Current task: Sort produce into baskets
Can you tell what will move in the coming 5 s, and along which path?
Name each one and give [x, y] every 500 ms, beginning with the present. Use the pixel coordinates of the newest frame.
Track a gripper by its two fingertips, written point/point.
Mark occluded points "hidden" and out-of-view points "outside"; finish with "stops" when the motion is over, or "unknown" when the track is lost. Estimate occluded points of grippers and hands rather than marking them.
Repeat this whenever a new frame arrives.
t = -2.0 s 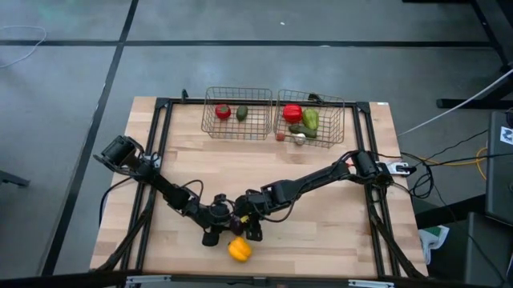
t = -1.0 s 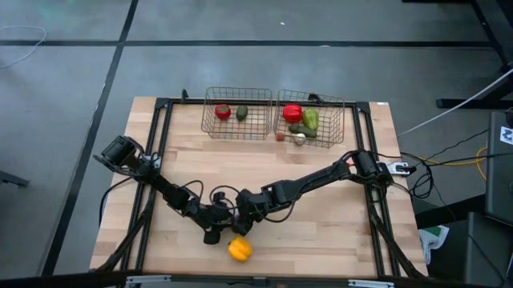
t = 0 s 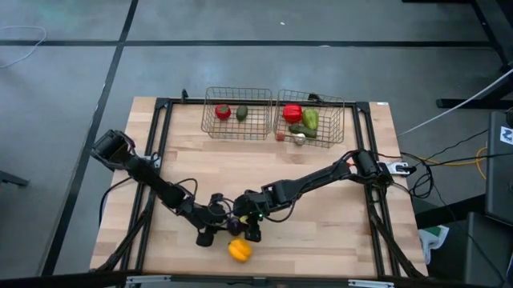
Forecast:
purple onion: [235, 226] [239, 220] [239, 216] [230, 215] [228, 215] stops
robot's left gripper: [234, 220]/[232, 228] [246, 210]/[245, 219] [246, 209]/[245, 218] [239, 210]/[238, 218] [239, 209]/[239, 218] [241, 209]/[239, 218] [239, 206]/[238, 217] [239, 198]/[239, 213] [240, 198]/[239, 213] [235, 201]/[234, 217] [234, 201]/[232, 216]
robot's right gripper: [239, 229]/[240, 218] [248, 224]/[248, 212] [246, 220]/[246, 208] stops

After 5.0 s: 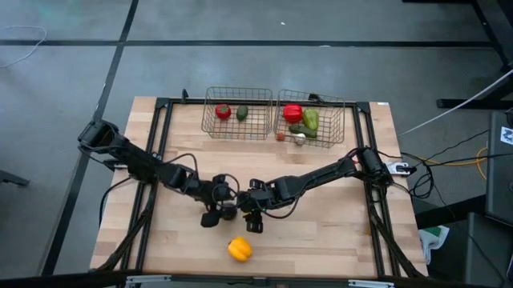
purple onion: [228, 211] [228, 211] [228, 211] [228, 212] [228, 213] [228, 214] [228, 213] [237, 204] [265, 161] [276, 140] [288, 119]
robot's left gripper: [234, 201]/[232, 216] [232, 200]/[233, 216] [226, 197]/[228, 215] [224, 199]/[224, 218] [228, 203]/[228, 222] [230, 204]/[230, 223] [231, 205]/[232, 220] [239, 199]/[241, 214] [267, 152]/[271, 168] [276, 110]/[283, 122] [289, 111]/[297, 122]
robot's right gripper: [244, 217]/[245, 205] [244, 217]/[245, 205] [244, 217]/[245, 205] [244, 217]/[245, 205] [244, 217]/[245, 205] [244, 217]/[245, 205] [244, 217]/[245, 205] [257, 191]/[260, 178] [287, 157]/[293, 144] [293, 150]/[299, 137] [293, 150]/[299, 137]

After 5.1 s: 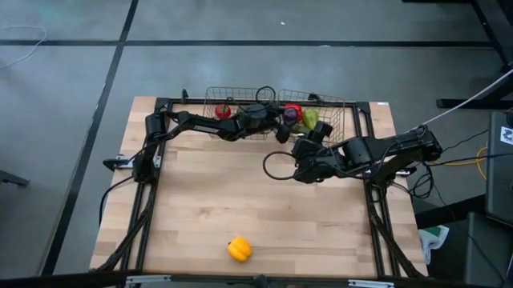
purple onion: [289, 116] [290, 116] [290, 117] [288, 127] stops
robot's left gripper: [289, 111]/[297, 121] [289, 111]/[297, 121] [289, 112]/[297, 122] [291, 109]/[300, 122] [293, 122]/[298, 140] [261, 167]/[260, 187] [244, 206]/[239, 227] [233, 224]/[224, 245] [235, 231]/[227, 248] [236, 236]/[229, 250] [237, 238]/[232, 248]
robot's right gripper: [293, 150]/[299, 137] [289, 170]/[293, 157] [284, 177]/[287, 163] [283, 177]/[286, 163] [283, 177]/[286, 163] [281, 177]/[283, 163] [279, 192]/[280, 179] [273, 205]/[273, 192] stops

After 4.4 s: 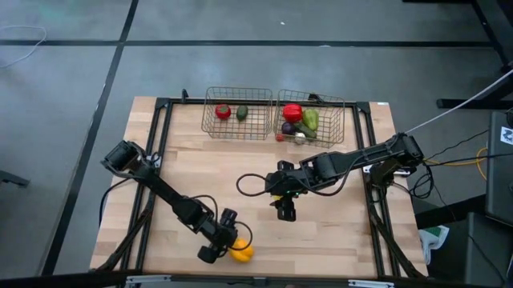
yellow bell pepper: [241, 250] [242, 251] [243, 251] [248, 253] [265, 260] stops
robot's left gripper: [236, 236]/[228, 251] [237, 238]/[232, 249] [236, 241]/[233, 246] [235, 242]/[235, 242] [237, 239]/[237, 239] [240, 237]/[240, 237] [252, 242]/[250, 249] [251, 256]/[249, 262] [253, 266]/[251, 269] [257, 273]/[256, 274] [256, 267]/[256, 267]
robot's right gripper: [270, 204]/[271, 191] [270, 204]/[271, 191] [270, 204]/[271, 191] [274, 203]/[274, 190] [278, 199]/[278, 186] [287, 222]/[286, 207] [293, 236]/[289, 223] [283, 246]/[278, 234] [280, 252]/[275, 240] [276, 255]/[270, 243] [275, 258]/[269, 246]

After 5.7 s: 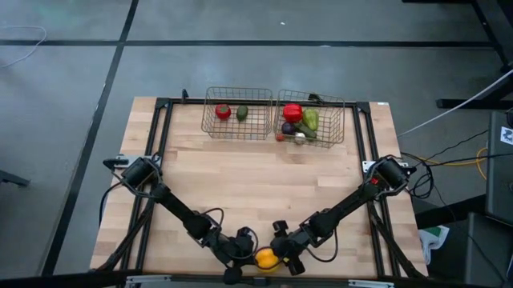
yellow bell pepper: [267, 260] [267, 260] [266, 258] [266, 259] [265, 255] [262, 248] [259, 243] [260, 244] [261, 243] [261, 241] [256, 226]
robot's left gripper: [258, 264]/[258, 264] [258, 264]/[258, 264] [258, 264]/[258, 264] [258, 264]/[258, 264] [257, 260]/[257, 260] [254, 252]/[254, 252] [254, 250]/[254, 250] [253, 248]/[253, 248] [253, 248]/[253, 248] [254, 244]/[253, 251] [250, 235]/[248, 245]
robot's right gripper: [275, 261]/[271, 248] [274, 260]/[271, 249] [273, 257]/[272, 252] [272, 256]/[272, 254] [271, 251]/[271, 249] [268, 243]/[268, 241] [267, 236]/[267, 234] [269, 242]/[269, 238] [268, 239]/[268, 239] [269, 238]/[269, 237] [266, 225]/[266, 224]

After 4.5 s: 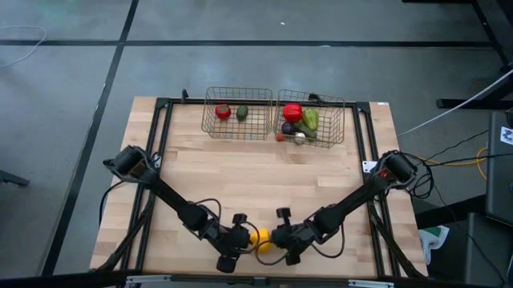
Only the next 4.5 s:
yellow bell pepper: [261, 241] [256, 224] [259, 188] [271, 138] [282, 123] [293, 109] [296, 125] stops
robot's left gripper: [254, 244]/[252, 251] [250, 234]/[247, 244] [253, 197]/[252, 206] [261, 138]/[261, 146] [260, 112]/[262, 120] [258, 114]/[259, 121] [229, 114]/[230, 121] [196, 125]/[199, 133] [196, 135]/[198, 142] [200, 137]/[201, 144]
robot's right gripper: [269, 238]/[269, 237] [266, 223]/[266, 223] [269, 188]/[269, 188] [279, 144]/[279, 144] [294, 114]/[295, 113] [300, 110]/[304, 106] [306, 111]/[313, 104] [307, 120]/[311, 112] [302, 138]/[305, 131] [307, 146]/[310, 139]

